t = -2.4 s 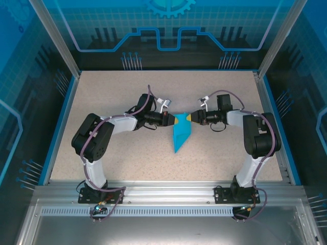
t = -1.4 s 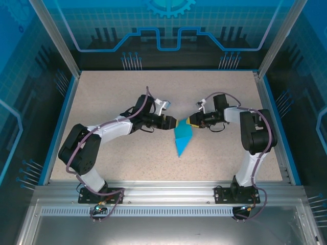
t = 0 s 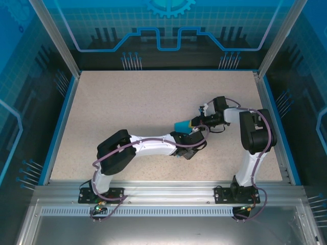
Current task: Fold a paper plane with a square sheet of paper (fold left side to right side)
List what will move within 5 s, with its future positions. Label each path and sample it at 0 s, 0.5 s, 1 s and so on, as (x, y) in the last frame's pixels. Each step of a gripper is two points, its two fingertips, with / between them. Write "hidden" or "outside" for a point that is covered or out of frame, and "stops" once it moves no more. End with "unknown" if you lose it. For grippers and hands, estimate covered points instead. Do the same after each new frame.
blue paper: (183, 136) (183, 136) (183, 136) (183, 136) (181, 135) (176, 134) (171, 133) stops
robot's left gripper: (181, 142)/(190, 150) (179, 144)/(185, 150) (179, 145)/(183, 149) (180, 145)/(182, 147) (179, 145)/(182, 147) (170, 144)/(174, 145) (167, 143)/(169, 143) (166, 141)/(168, 140) stops
robot's right gripper: (189, 126)/(189, 127) (189, 126)/(189, 127) (189, 127)/(189, 127) (189, 127)/(190, 129) (196, 122)/(199, 125) (198, 125)/(201, 128) (189, 131)/(193, 133) (177, 132)/(180, 134) (173, 127)/(177, 129) (171, 128)/(175, 130) (171, 129)/(176, 131)

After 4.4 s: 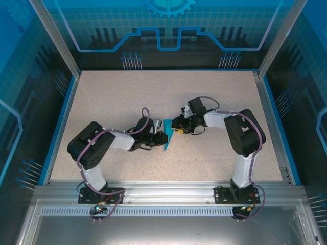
robot's left gripper: (167, 140)/(168, 140) (167, 140)/(169, 140) (167, 140)/(171, 139) (160, 131)/(166, 129) (163, 127)/(168, 125) (165, 127)/(167, 126) stops

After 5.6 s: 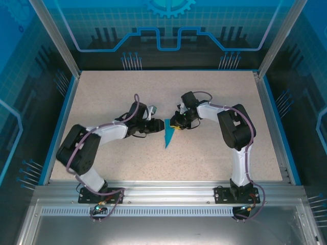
robot's left gripper: (159, 128)/(164, 127) (163, 139)/(169, 139) (167, 140)/(172, 139) (168, 141)/(171, 141) (170, 143)/(171, 143) (166, 144)/(170, 143) (172, 140)/(176, 140) (172, 144)/(176, 143) (171, 145)/(174, 144) stops

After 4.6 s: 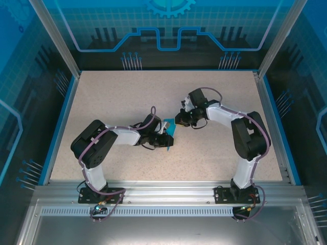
robot's left gripper: (171, 145)/(173, 145) (171, 145)/(173, 145) (170, 145)/(173, 145) (170, 145)/(173, 145) (170, 145)/(173, 145) (171, 145)/(173, 144) (171, 145)/(173, 144) (171, 145)/(173, 144) (168, 148)/(171, 148) (166, 157)/(169, 157) (170, 142)/(174, 142)
robot's right gripper: (175, 124)/(176, 124) (171, 133)/(172, 133) (170, 130)/(171, 130) (170, 130)/(171, 130) (174, 123)/(175, 124) (176, 117)/(177, 117) (184, 111)/(185, 111) (169, 129)/(170, 129) stops

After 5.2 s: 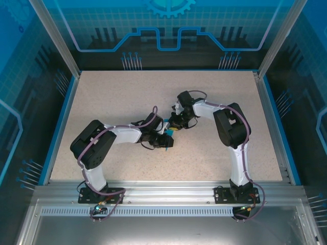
robot's left gripper: (169, 146)/(173, 146) (170, 146)/(173, 146) (170, 146)/(172, 146) (170, 146)/(172, 146) (170, 146)/(173, 146) (165, 153)/(169, 153) (156, 144)/(165, 145) (129, 130)/(147, 128) (123, 132)/(142, 129) stops
robot's right gripper: (168, 128)/(169, 129) (170, 131)/(171, 131) (169, 135)/(169, 135) (173, 126)/(174, 126) (175, 119)/(176, 119) (175, 115)/(177, 116) (178, 102)/(186, 104) (182, 108)/(197, 110) (167, 127)/(182, 126) (175, 130)/(175, 130) (174, 127)/(174, 127)

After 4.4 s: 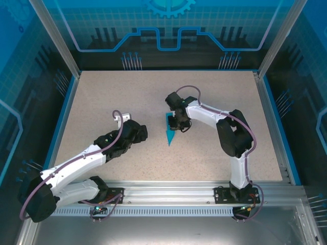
blue paper: (172, 126) (173, 127) (174, 128) (175, 129) (175, 129) (175, 121) (175, 110) stops
robot's left gripper: (123, 132)/(142, 129) (123, 133)/(141, 129) (123, 133)/(141, 130) (123, 132)/(142, 129) (123, 132)/(142, 129) (123, 131)/(142, 129) (125, 131)/(143, 129) (125, 131)/(143, 129) (125, 131)/(143, 129) (126, 130)/(144, 128) (109, 118)/(127, 113)
robot's right gripper: (174, 129)/(176, 129) (171, 125)/(171, 125) (184, 131)/(192, 131) (172, 138)/(180, 136) (175, 138)/(179, 136) (175, 132)/(176, 131) (175, 117)/(175, 117) (174, 119)/(178, 119) (173, 120)/(178, 119) (171, 114)/(180, 113) (196, 112)/(215, 110)

